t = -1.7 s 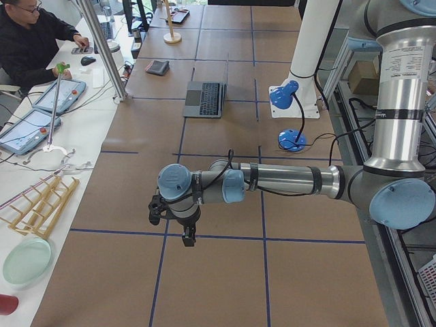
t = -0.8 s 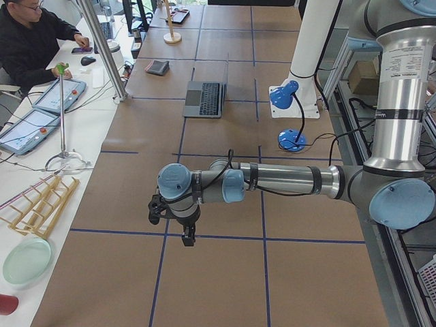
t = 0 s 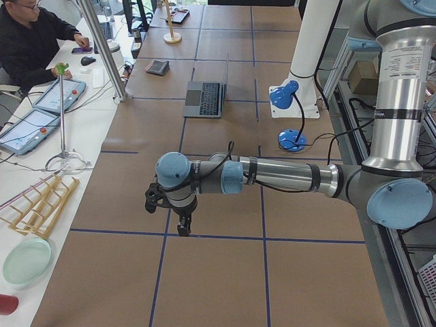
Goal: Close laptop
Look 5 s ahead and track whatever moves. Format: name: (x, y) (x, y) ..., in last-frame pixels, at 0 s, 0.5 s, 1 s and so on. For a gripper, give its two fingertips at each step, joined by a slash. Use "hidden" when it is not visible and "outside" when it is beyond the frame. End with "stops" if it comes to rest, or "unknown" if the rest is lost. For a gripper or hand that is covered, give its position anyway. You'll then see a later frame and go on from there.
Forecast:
robot's left gripper: (188, 230)/(192, 206) (187, 183)/(193, 161) (208, 119)/(210, 100) (228, 78)/(226, 62) (243, 70)/(243, 65) (252, 69)/(252, 69) (252, 79)/(252, 79) (244, 85)/(244, 85) (229, 86)/(229, 86) (215, 84)/(215, 84) (207, 88)/(207, 88)
robot's right gripper: (227, 1)/outside outside (225, 1)/outside (224, 8)/(224, 7) (229, 28)/(229, 28) (240, 53)/(240, 53) (245, 65)/(245, 65) (239, 69)/(239, 69) (230, 69)/(230, 69) (216, 68)/(216, 68) (204, 73)/(204, 73)

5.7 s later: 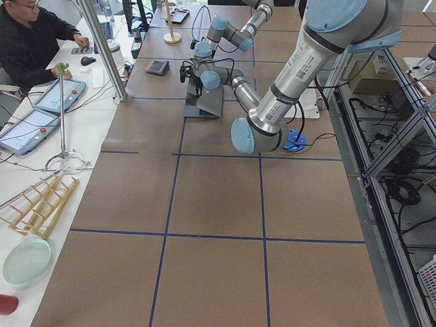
robot's left gripper: (198, 97)/(198, 97) (194, 102)/(194, 102) (193, 108)/(193, 108) (190, 101)/(190, 100) (189, 108)/(190, 96) (186, 135)/(190, 120) (184, 195)/(190, 175) (191, 234)/(196, 210) (195, 239)/(199, 215) stops
robot's right gripper: (200, 82)/(200, 82) (197, 84)/(197, 84) (192, 78)/(192, 78) (189, 70)/(191, 69) (197, 44)/(199, 39) (211, 21)/(209, 14) (220, 5)/outside (224, 3)/outside (226, 1)/outside stops

